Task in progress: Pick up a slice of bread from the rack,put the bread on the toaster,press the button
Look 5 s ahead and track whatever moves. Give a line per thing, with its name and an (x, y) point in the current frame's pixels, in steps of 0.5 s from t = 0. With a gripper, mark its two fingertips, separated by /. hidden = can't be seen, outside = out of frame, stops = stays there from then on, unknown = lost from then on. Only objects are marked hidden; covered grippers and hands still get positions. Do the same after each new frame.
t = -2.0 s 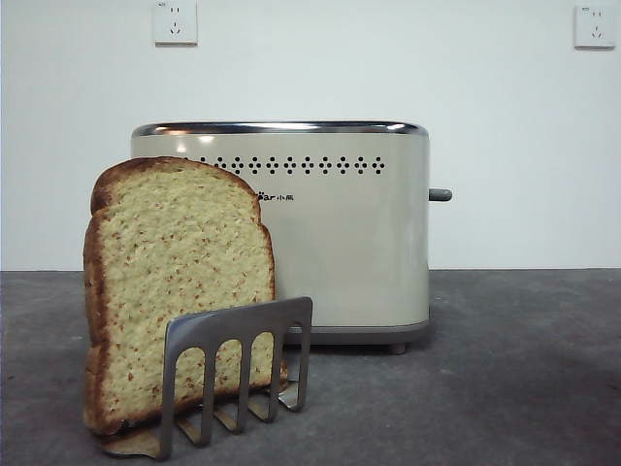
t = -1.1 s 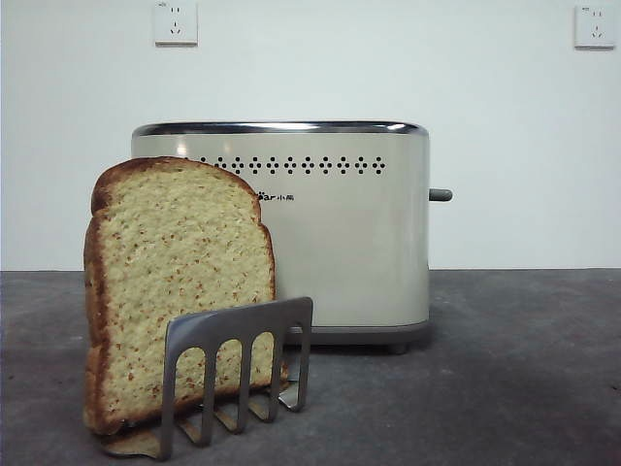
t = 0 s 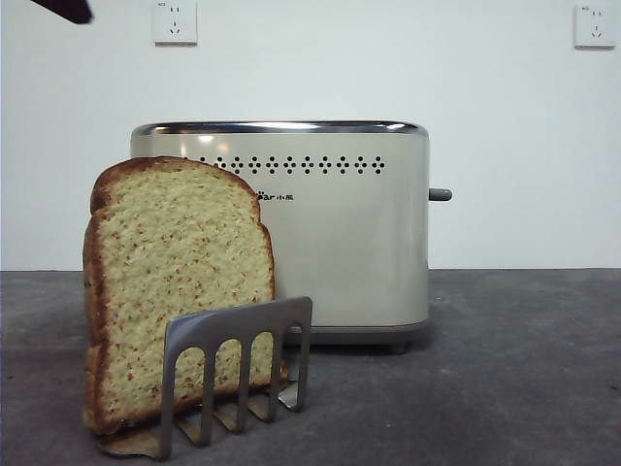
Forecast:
slice of bread: (180, 291) (180, 291) (180, 291) (180, 291) (180, 291) (181, 291) (184, 286) (192, 265) (208, 132) (252, 10) (260, 4)
left gripper: (88, 16)/(83, 21) (128, 53)/(110, 86) (151, 96)/(102, 150) (177, 121)/(121, 177) (191, 133)/(139, 185) (198, 169)/(161, 190) (181, 194)/(170, 193) (186, 171)/(175, 170) (186, 40)/(178, 41) outside outside

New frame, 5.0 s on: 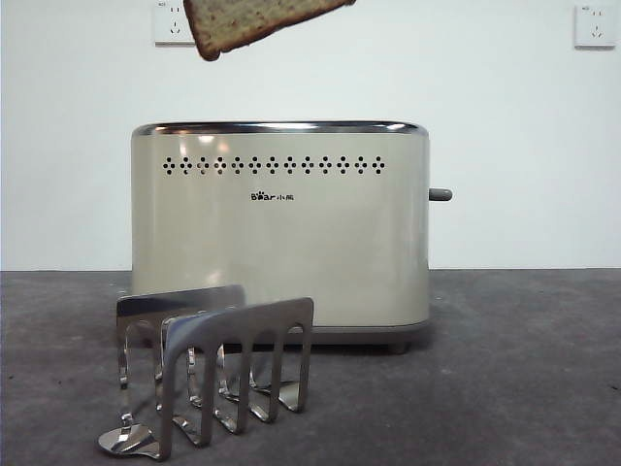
slice of bread: (260, 4) (262, 8) (270, 35) (276, 73) (287, 143) (288, 141) (288, 141) (288, 141) (288, 141) (288, 141) (290, 162)
grey toaster lever: (441, 195) (441, 195) (441, 195) (441, 195) (441, 195) (441, 195) (441, 195) (441, 195) (441, 195) (441, 196) (441, 215)
left gripper: outside outside outside (256, 27)/(256, 28) (275, 98)/(277, 97) (268, 80)/(279, 87) outside outside outside outside outside
right gripper: outside outside outside outside outside outside outside (477, 35)/(479, 39) (442, 127)/(444, 131) (438, 181)/(441, 185) (438, 203)/(441, 207)

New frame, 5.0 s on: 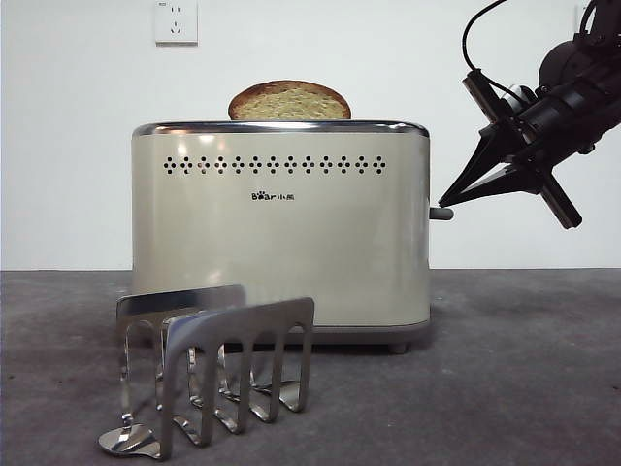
slice of bread: (290, 161) (290, 189) (290, 197) (290, 199) (290, 199) (289, 159) (289, 148) stops
grey toaster lever: (441, 214) (441, 238) (440, 252) (440, 255) (440, 255) (440, 212) (441, 200) stops
right gripper: (439, 202)/(441, 206) (434, 226)/(437, 230) (434, 241)/(437, 245) (434, 244)/(437, 248) (433, 243)/(436, 247) (438, 183)/(441, 187) outside outside outside outside outside

